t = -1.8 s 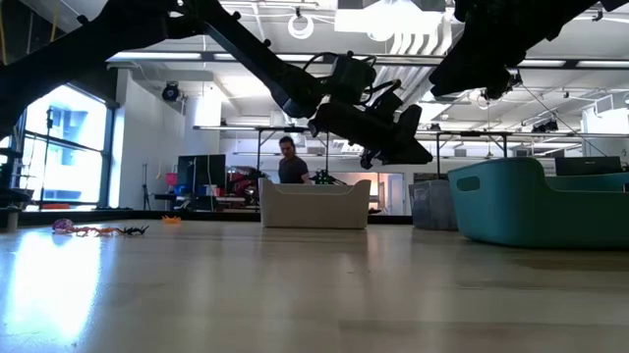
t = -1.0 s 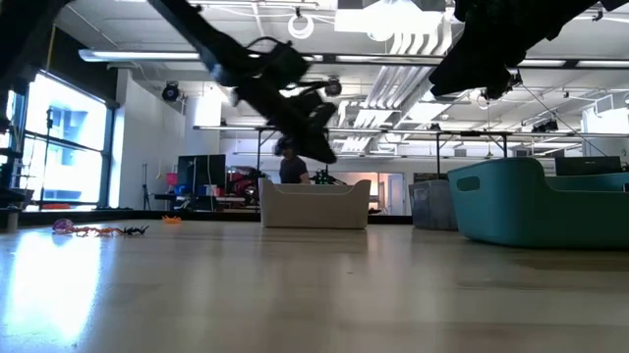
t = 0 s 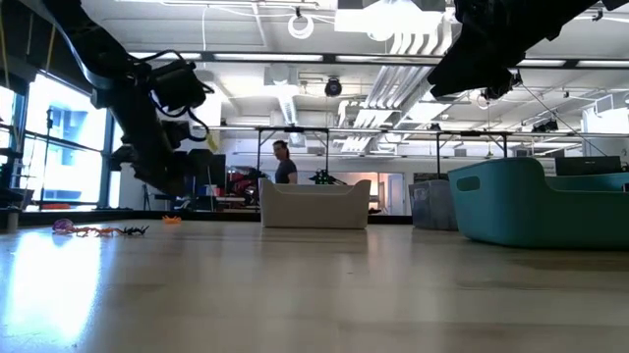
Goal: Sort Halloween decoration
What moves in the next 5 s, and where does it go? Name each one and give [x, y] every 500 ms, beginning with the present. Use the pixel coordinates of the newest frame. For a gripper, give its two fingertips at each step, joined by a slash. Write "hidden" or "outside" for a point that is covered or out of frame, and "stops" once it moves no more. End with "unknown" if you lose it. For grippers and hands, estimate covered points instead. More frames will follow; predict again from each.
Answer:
orange toy spider: [171, 220] [171, 220] [173, 220] [177, 221] hidden hidden hidden hidden [295, 71] [358, 62] [372, 43]
robot's left gripper: [177, 194]/[183, 194] [161, 202]/[174, 203] [168, 221]/[181, 222] [174, 225]/[181, 225] [183, 224]/[183, 224] [194, 200]/[194, 200] [216, 155]/[216, 155] [269, 86]/[269, 86] [292, 63]/[292, 63] [352, 56]/[352, 56] [365, 39]/[365, 39]

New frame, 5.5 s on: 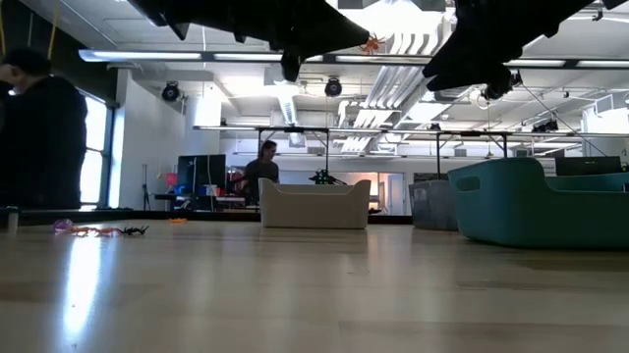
orange toy spider: [372, 44] [372, 38] [371, 41] [371, 42] [371, 42] [371, 42] [371, 43] [370, 45] [371, 44] [371, 42] [444, 90]
robot's left gripper: [366, 36]/[366, 36] [367, 30]/[367, 30] [366, 33]/[366, 33] [367, 32]/[367, 32] [366, 34]/[366, 34] [366, 36]/[366, 36] [365, 37]/[365, 37] [365, 37]/[365, 37] [365, 37]/[365, 37] [365, 36]/[366, 33] [363, 31]/[366, 16]
robot's right gripper: [423, 76]/[427, 88] [406, 70]/[413, 84] [402, 78]/[403, 86] [395, 58]/[390, 52] [369, 54]/[366, 48] [367, 50]/[365, 43] [367, 51]/[366, 44] [370, 38]/[365, 32] [368, 36]/[368, 36] [368, 37]/[368, 37] [383, 58]/[383, 58]

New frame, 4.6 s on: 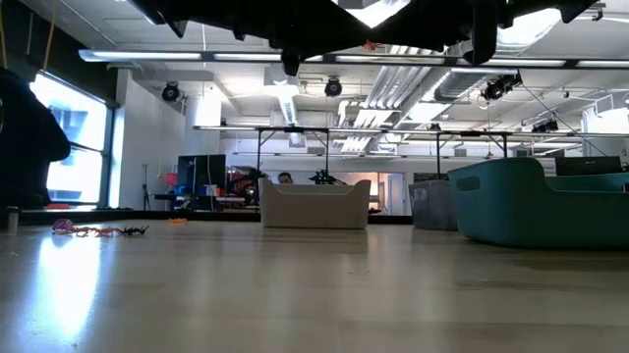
orange toy spider: [371, 42] [463, 102] [554, 162] hidden hidden hidden hidden hidden hidden hidden hidden
robot's left gripper: [365, 36]/[367, 30] [362, 33]/[365, 17] [356, 46]/[361, 31] [354, 54]/[359, 39] [353, 55]/[358, 41] [285, 88]/[290, 83] [179, 126]/[187, 134] [163, 176]/[173, 181] [173, 205]/[184, 205] [173, 222]/[184, 224] [176, 220]/[176, 220]
robot's right gripper: [368, 37]/[368, 37] [403, 74]/[403, 74] [552, 166]/[552, 166] [574, 204]/[574, 204] [583, 213]/[586, 212] [467, 69]/[471, 76] [395, 81]/[398, 85] [392, 93]/[393, 96] [388, 94]/[389, 97] [381, 86]/[382, 90] [382, 86]/[384, 91]

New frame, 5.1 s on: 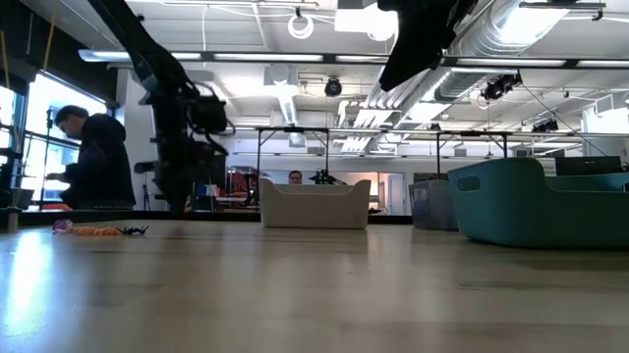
robot's left gripper: [180, 211]/[180, 211] [228, 102]/[228, 102] outside outside outside outside outside [291, 0]/outside [291, 9]/outside [283, 21]/[282, 4] [274, 38]/[272, 23]
robot's right gripper: [382, 85]/[384, 90] [352, 63]/[354, 65] outside outside [309, 5]/[303, 3] outside outside [290, 2]/[290, 2] [290, 11]/[290, 11] [453, 119]/[453, 119] [555, 177]/[555, 177]

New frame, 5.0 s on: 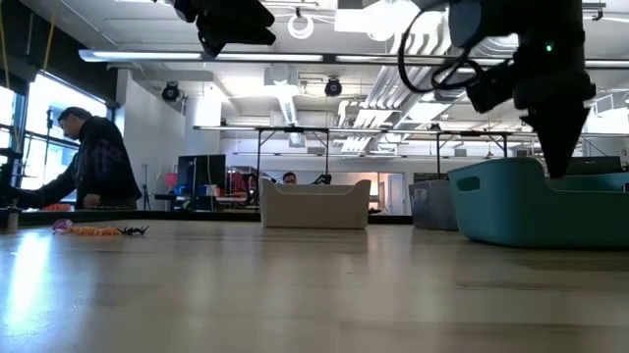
orange toy spider: [85, 231] [85, 231] [85, 231] [85, 231] [85, 231] [85, 231] [85, 231] [100, 208] [160, 123] [218, 34] [224, 7]
robot's left gripper: [274, 38]/[272, 23] [273, 40]/[273, 26] [224, 85]/[226, 75] [75, 179]/[76, 180] [88, 211]/[90, 212] [88, 225]/[88, 227] [90, 235]/[91, 238] [109, 221]/[109, 221] [189, 127]/[189, 127] outside outside
robot's right gripper: [555, 177]/[555, 177] [554, 216]/[556, 212] [466, 110]/[469, 114] [390, 38]/[392, 45] [388, 42]/[390, 49] [388, 42]/[390, 48] [388, 42]/[390, 49] [388, 42]/[390, 49] [385, 49]/[388, 54] [329, 76]/[332, 79] [306, 2]/[308, 10]

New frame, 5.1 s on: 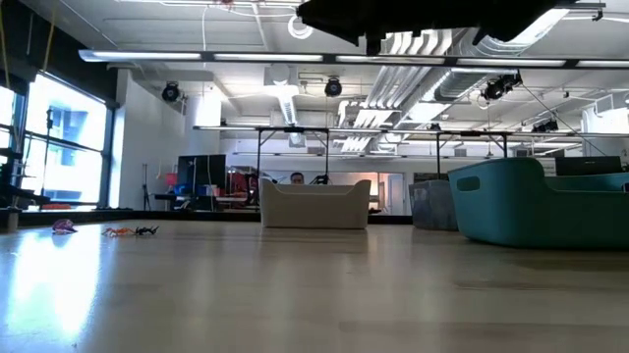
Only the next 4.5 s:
robot's left gripper: outside outside outside outside outside outside outside outside [275, 29]/[281, 31] [268, 48]/[273, 48]
robot's right gripper: [300, 10]/[304, 17] [296, 16]/[300, 23] [296, 4]/[300, 12] [296, 1]/[300, 9] [296, 4]/[300, 12] [296, 1]/[300, 10] [300, 10]/[300, 11] [301, 17]/[301, 17] [381, 81]/[381, 81] [546, 162]/[547, 162]

